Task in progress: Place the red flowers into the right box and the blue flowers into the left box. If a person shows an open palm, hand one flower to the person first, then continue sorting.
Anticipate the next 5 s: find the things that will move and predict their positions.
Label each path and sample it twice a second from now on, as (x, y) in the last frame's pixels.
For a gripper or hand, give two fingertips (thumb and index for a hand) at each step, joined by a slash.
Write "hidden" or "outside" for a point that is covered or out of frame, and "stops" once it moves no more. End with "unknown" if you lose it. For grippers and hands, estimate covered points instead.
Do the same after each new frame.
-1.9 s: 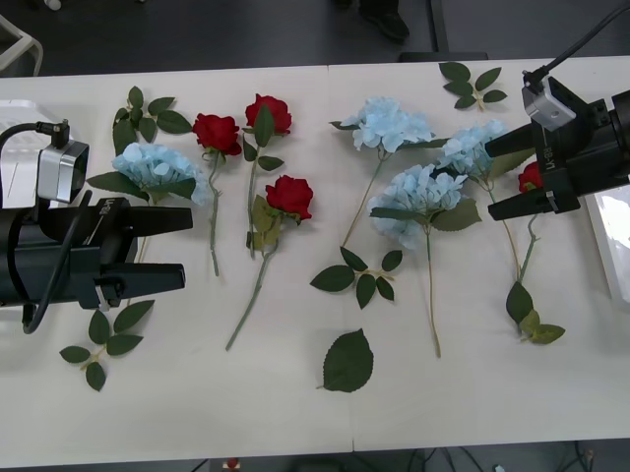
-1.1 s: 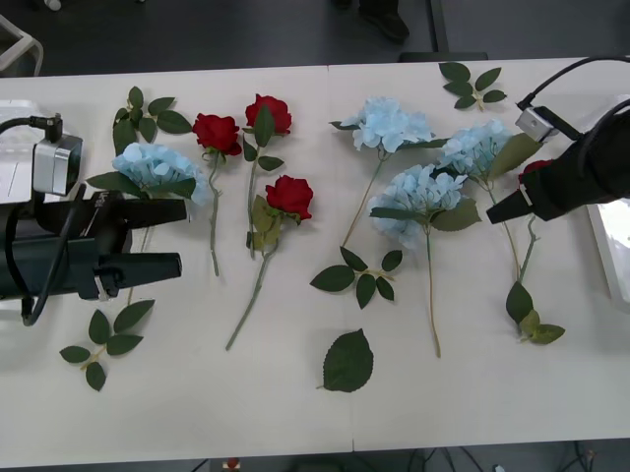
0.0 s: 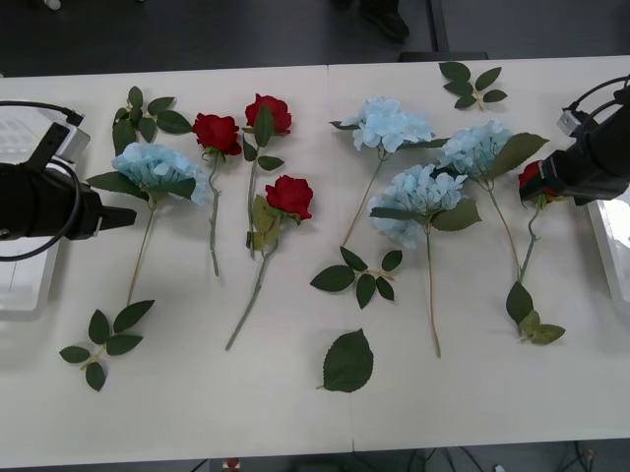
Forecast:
blue hydrangea: (149, 202) (149, 202) (149, 202) (149, 202) (149, 202) (149, 202) (150, 202) (149, 198) (5, 113) hidden hidden
red rose: (534, 224) (534, 224) (534, 224) (534, 224) (534, 224) (534, 224) (536, 227) (534, 197) (617, 98) hidden hidden
robot's left gripper: (131, 216)/(91, 193) (147, 222)/(106, 211) (166, 220)/(122, 211) (174, 222)/(131, 213) (173, 224)/(131, 215) (161, 223)/(143, 219) (151, 225)/(151, 225) (145, 220)/(145, 220) outside outside outside
robot's right gripper: (525, 195)/(573, 200) (493, 218)/(540, 220) (493, 213)/(539, 217) (501, 209)/(548, 214) (511, 207)/(559, 214) (522, 211)/(555, 215) (540, 214)/(540, 214) (530, 185)/(531, 185) outside outside outside

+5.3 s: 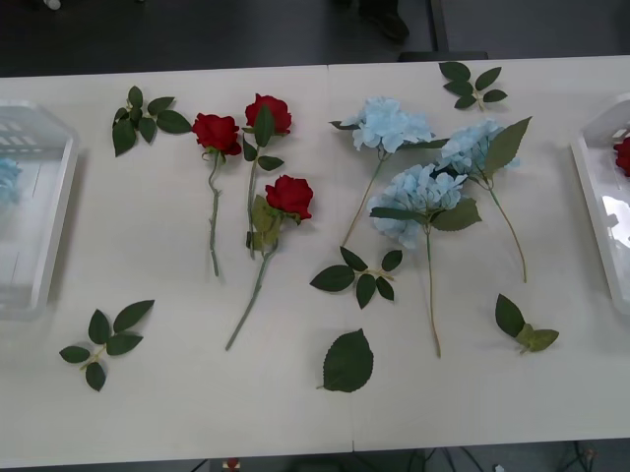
blue hydrangea: (486, 178) (486, 178) (486, 178) (485, 178) (488, 159) (512, 54) hidden hidden hidden hidden hidden
human hand: outside outside outside outside (305, 76)/(321, 117) (294, 111)/(316, 151) (300, 72)/(323, 100) outside outside outside outside
robot's left gripper: outside outside (137, 156)/(83, 157) (213, 160)/(164, 152) (223, 166)/(176, 156) stops
robot's right gripper: outside (526, 179)/(574, 161) (474, 220)/(516, 206) (473, 222)/(495, 216) (485, 209)/(486, 209) (506, 88)/(506, 88) outside outside outside outside outside

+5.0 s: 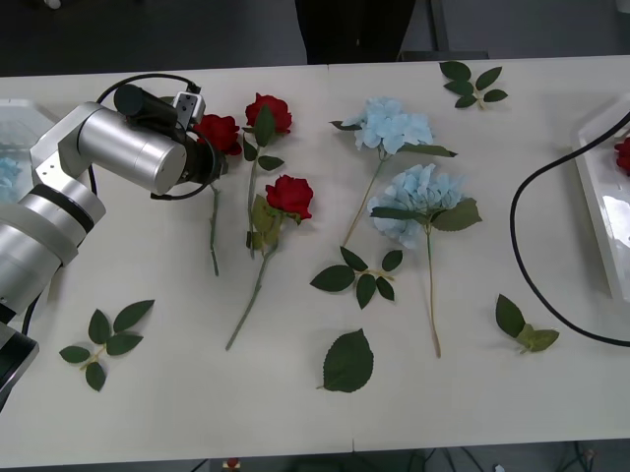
blue hydrangea: (425, 232) (425, 232) (425, 232) (425, 232) (425, 232) (431, 230) (435, 229) (438, 228) (443, 170) (427, 86) (408, 62)
red rose: (216, 177) (216, 177) (216, 177) (216, 177) (216, 177) (216, 177) (216, 177) (216, 177) (218, 176) (231, 150) (248, 101)
robot's left gripper: (224, 166)/(177, 157) (224, 166)/(177, 157) (224, 167)/(177, 157) (224, 167)/(177, 157) (229, 186)/(183, 176) (230, 175)/(184, 162) (236, 175)/(192, 167) (232, 173)/(202, 168) (218, 170)/(217, 170) (239, 146)/(239, 146) (249, 89)/(248, 89)
robot's right gripper: outside (386, 43)/(418, 50) (414, 164)/(456, 156) (418, 229)/(464, 211) (428, 245)/(474, 229) (432, 250)/(469, 236) (427, 252)/(469, 238) (443, 247)/(453, 244) (444, 213)/(444, 213) (414, 101)/(415, 101) (398, 73)/(398, 73)

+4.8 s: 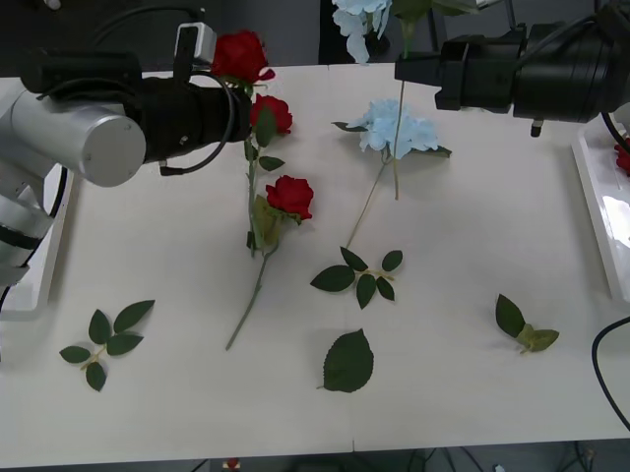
blue hydrangea: (400, 44) (427, 101) (474, 189) (475, 214) (477, 219) stops
red rose: (246, 113) (258, 85) (300, 69) (336, 65) (347, 59) stops
robot's left gripper: (246, 107)/(246, 107) (260, 73)/(259, 73) (298, 39)/(297, 39) (343, 42)/(342, 42) (350, 33)/(349, 33) (350, 33)/(350, 33) (351, 33)/(351, 33) (352, 33)/(352, 33) (352, 33)/(352, 33) (369, 31)/(336, 36) (382, 29)/(325, 37)
robot's right gripper: (396, 64)/(397, 64) (425, 140)/(426, 140) (481, 221)/(481, 221) (467, 231)/(486, 228) (465, 183)/(483, 179) (453, 142)/(459, 150) (415, 176)/(425, 175) (357, 184)/(369, 187) (360, 184)/(360, 184) stops

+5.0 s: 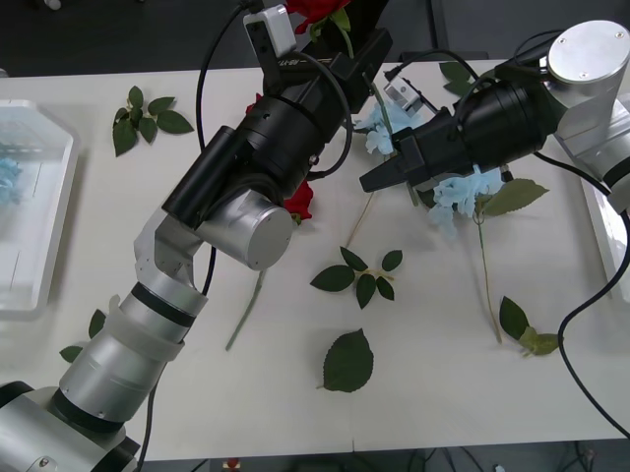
red rose: (349, 61) (478, 54) (626, 20) hidden hidden hidden hidden hidden hidden hidden hidden
red rose with leaves: (262, 159) hidden (262, 159) (262, 159) (262, 159) (262, 159) (262, 159) (262, 159) (261, 159) (260, 143) (270, 76)
robot's left gripper: (382, 29)/(325, 37) (371, 36)/(315, 43) (279, 86)/(238, 114) (227, 115)/(183, 137) (234, 139)/(187, 149) (262, 160)/(215, 162) (274, 179)/(228, 176) (272, 181)/(231, 179) (251, 181)/(250, 181) (256, 177)/(256, 177) (263, 85)/(262, 85)
robot's right gripper: (362, 183)/(363, 183) (494, 158)/(495, 158) outside outside outside outside (618, 230)/outside (514, 236)/(562, 229) (461, 236)/(507, 235) (447, 232)/(492, 230) (453, 231)/(477, 230)

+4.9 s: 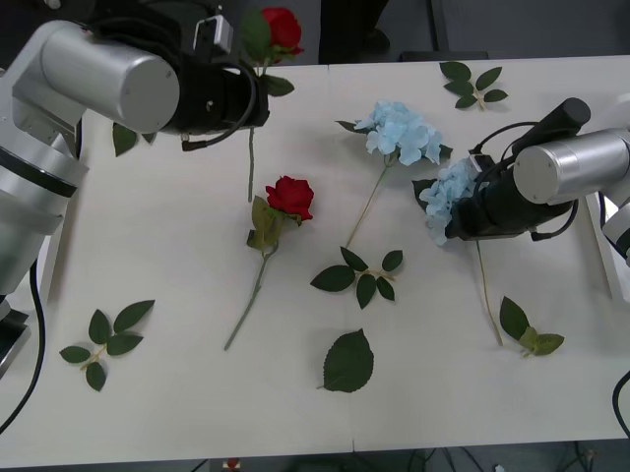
blue hydrangea: (471, 222) (468, 223) (491, 209) (504, 218) (507, 220) stops
red rose with leaves: (265, 84) (290, 44) (351, 47) (377, 52) (378, 55) (377, 55) (376, 53) (377, 53) (378, 53) stops
green leaf sprig: (528, 329) (528, 329) (528, 329) (535, 336) stops
robot's left gripper: (258, 111)/(257, 111) (293, 54)/(292, 54) (362, 49)/(361, 49) (396, 64)/(396, 64) (397, 70)/(397, 71) (394, 68)/(394, 69) (393, 67)/(393, 68) (393, 67)/(393, 67) (393, 68)/(392, 68) (404, 60)/(382, 77) (419, 48)/(370, 85)
robot's right gripper: (448, 232)/(480, 230) (467, 230)/(467, 230) (487, 217)/(488, 217) (499, 217)/(521, 217) (490, 217)/(529, 211) (496, 190)/(518, 193) (478, 157)/(489, 170) (419, 158)/(426, 175) (413, 171)/(413, 172) stops

